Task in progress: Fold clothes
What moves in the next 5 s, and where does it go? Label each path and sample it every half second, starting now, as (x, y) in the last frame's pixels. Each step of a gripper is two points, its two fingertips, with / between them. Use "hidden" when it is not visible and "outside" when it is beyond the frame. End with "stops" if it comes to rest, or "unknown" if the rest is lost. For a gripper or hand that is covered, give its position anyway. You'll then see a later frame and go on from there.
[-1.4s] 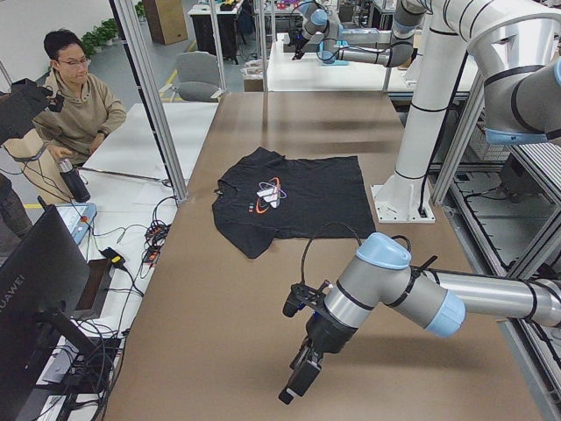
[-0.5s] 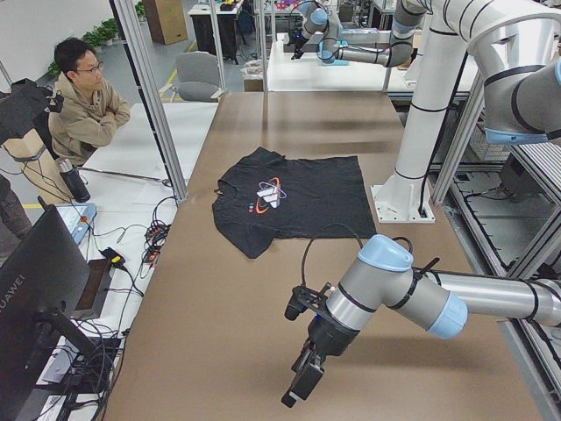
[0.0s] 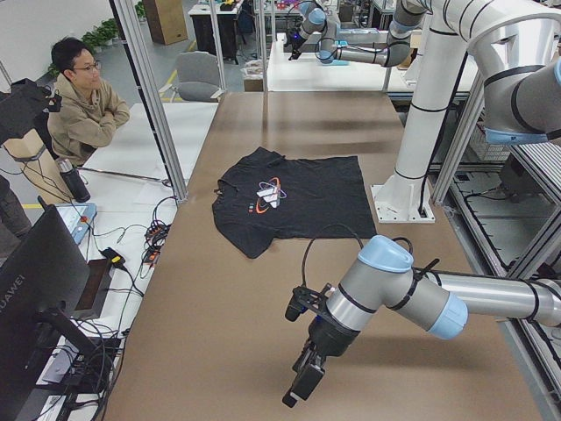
left gripper: (288, 406)/(295, 396) (285, 410)/(291, 401) (282, 414)/(288, 405) (277, 412)/(283, 403) (271, 407)/(277, 397) (266, 403)/(273, 393) stops
right gripper: (288, 60)/(292, 60) (282, 83)/(286, 83) (276, 107)/(279, 106) (270, 124)/(274, 123) (265, 137)/(268, 136) (261, 147)/(264, 147) (260, 147)/(262, 147) (260, 147)/(261, 147) (262, 148)/(264, 148) (264, 150)/(266, 150) (262, 156)/(264, 156)

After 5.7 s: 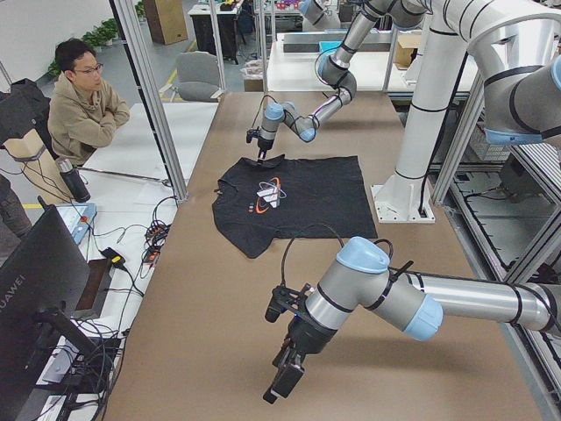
left gripper: (269, 403)/(275, 393) (269, 403)/(275, 393) (269, 403)/(275, 393) (270, 404)/(276, 394) (270, 404)/(276, 395) (266, 394)/(272, 384) (255, 354)/(260, 347) (243, 315)/(247, 309) (234, 281)/(237, 277) (238, 275)/(241, 271) (242, 270)/(245, 265)
right gripper: (259, 163)/(260, 163) (259, 167)/(261, 167) (257, 173)/(259, 173) (261, 172)/(263, 171) (267, 171)/(270, 171) (280, 172)/(283, 171) (287, 169)/(290, 168) (293, 166)/(296, 165) (299, 163)/(301, 162) stops

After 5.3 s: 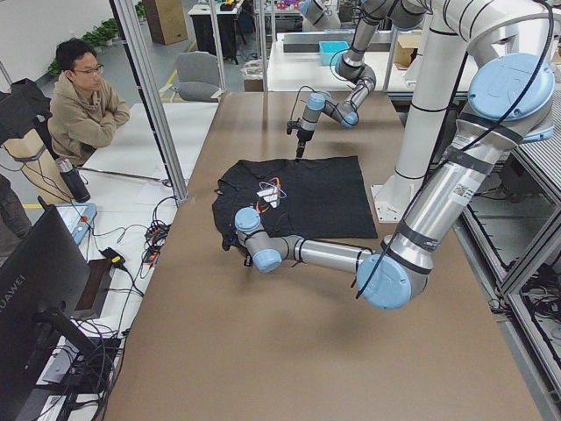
left gripper: (245, 266)/(248, 261) (247, 258)/(249, 256) (249, 245)/(251, 244) (252, 228)/(254, 226) (255, 214)/(257, 212) (254, 211)/(256, 209) (265, 213)/(268, 210) (287, 217)/(289, 213) (309, 221)/(311, 216) (325, 224)/(327, 219) (329, 224)/(332, 219)
right gripper: (296, 162)/(299, 161) (296, 162)/(299, 161) (296, 162)/(299, 162) (296, 163)/(298, 162) (295, 163)/(298, 162) (295, 163)/(298, 162) (296, 163)/(299, 162) (297, 162)/(301, 161) (299, 161)/(302, 161) (326, 158)/(330, 157) (339, 157)/(342, 157)

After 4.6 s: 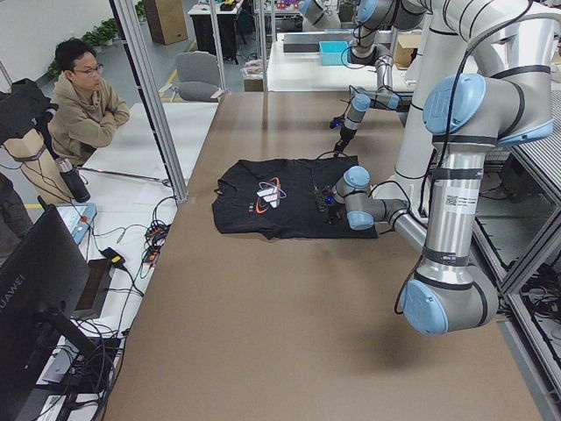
left gripper: (329, 225)/(331, 220) (329, 224)/(332, 219) (329, 223)/(332, 218) (329, 222)/(332, 217) (329, 221)/(332, 217) (337, 226)/(339, 221) (359, 240)/(361, 235) (369, 243)/(371, 239) (375, 242)/(376, 240) stops
right gripper: (334, 157)/(337, 156) (341, 158)/(344, 157) (348, 158)/(351, 157) (354, 159)/(357, 158) (355, 159)/(357, 159) (357, 157)/(359, 157) (359, 155)/(361, 155) stops

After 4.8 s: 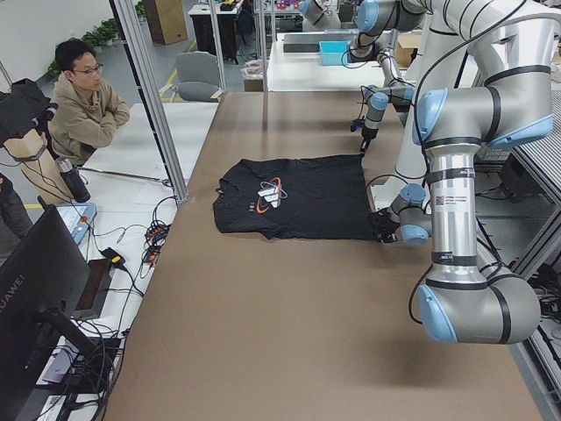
black printed T-shirt: (295, 197) (295, 197) (295, 197) (289, 196) (278, 194) (267, 193) (261, 195) (259, 196) stops
left gripper: (378, 242)/(379, 240) (376, 236)/(377, 234) (373, 229)/(374, 227) (355, 215)/(356, 213) (321, 208)/(323, 206) (288, 208)/(289, 206) (261, 212)/(262, 210) (243, 218)/(245, 215) (228, 224)/(230, 220) (217, 228)/(219, 222) (210, 227)/(213, 222)
right gripper: (361, 155)/(363, 155) (361, 155)/(363, 155) (360, 154)/(362, 154) (346, 146)/(348, 146) (318, 135)/(320, 135) (289, 128)/(291, 128) (267, 127)/(269, 127) (253, 132)/(255, 133) (241, 139)/(244, 141) (243, 145)/(246, 147) (262, 150)/(266, 151)

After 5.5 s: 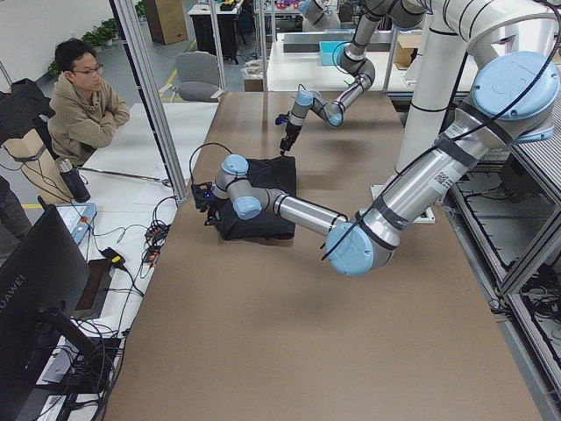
black printed T-shirt: (257, 198) (259, 197) (262, 195) (265, 193) (289, 190) (316, 188) stops
left gripper: (204, 226)/(208, 221) (203, 227)/(207, 221) (202, 227)/(205, 222) (201, 227)/(204, 222) (203, 226)/(206, 221) (205, 224)/(209, 219) (238, 223)/(241, 218) (269, 222)/(273, 218) (293, 231)/(295, 226) (296, 234)/(298, 231) (297, 237)/(299, 235)
right gripper: (280, 154)/(284, 155) (288, 152)/(291, 153) (296, 150)/(298, 151) (304, 148)/(305, 148) (337, 149)/(341, 148) (372, 152)/(379, 147) (351, 153)/(359, 151) (331, 153)/(340, 153) (325, 153)/(334, 153) (322, 151)/(331, 151) (320, 150)/(329, 149)

